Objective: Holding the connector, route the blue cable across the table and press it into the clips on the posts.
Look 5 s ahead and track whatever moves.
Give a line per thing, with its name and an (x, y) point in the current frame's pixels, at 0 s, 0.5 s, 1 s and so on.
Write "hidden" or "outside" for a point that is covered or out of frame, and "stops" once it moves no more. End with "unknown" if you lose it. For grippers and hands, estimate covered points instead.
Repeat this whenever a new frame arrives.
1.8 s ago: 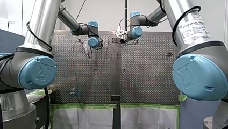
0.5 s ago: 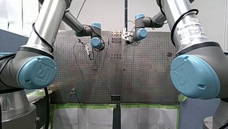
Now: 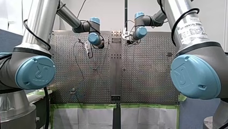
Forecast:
robot's left gripper: (102, 45) (103, 42) (105, 36) (112, 37) (115, 40) (115, 36) (117, 38) (117, 39) (116, 41) (116, 41) (116, 46)

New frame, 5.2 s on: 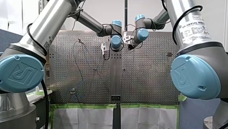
blue cable with connector: (94, 66) (94, 66) (94, 66) (95, 66) (95, 65) (95, 65) (96, 65) (96, 65) (97, 65) stops
robot's left gripper: (117, 48) (117, 54) (117, 66) (116, 71) (118, 69) (119, 72) (118, 72) (118, 71) (118, 70) (119, 66) (119, 66)
robot's right gripper: (129, 47) (131, 54) (133, 59) (134, 62) (135, 68) (136, 67) (137, 69) (140, 69) (143, 68) (145, 67) (146, 67)

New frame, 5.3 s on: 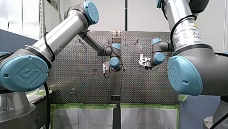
robot's left gripper: (118, 67) (119, 68) (119, 65) (124, 65) (134, 67) (135, 72) (135, 66) (134, 70) (133, 71) (132, 69) (132, 63)
robot's right gripper: (146, 67) (146, 67) (146, 67) (148, 67) (150, 63) (147, 64) (146, 64) (146, 64) (146, 64) (146, 63) (145, 56)

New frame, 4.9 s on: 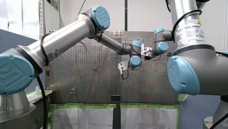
robot's left gripper: (132, 65) (130, 55) (131, 51) (132, 46) (133, 43) (131, 45) (131, 48) (132, 48) (132, 48) (136, 43) (136, 38)
robot's right gripper: (146, 57) (145, 51) (145, 44) (144, 40) (145, 39) (147, 39) (149, 40) stops

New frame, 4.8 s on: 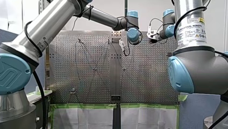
robot's left gripper: (136, 40) (134, 34) (129, 27) (124, 21) (123, 27) (124, 43) (121, 53) (120, 68) (116, 80) (112, 84) (112, 85)

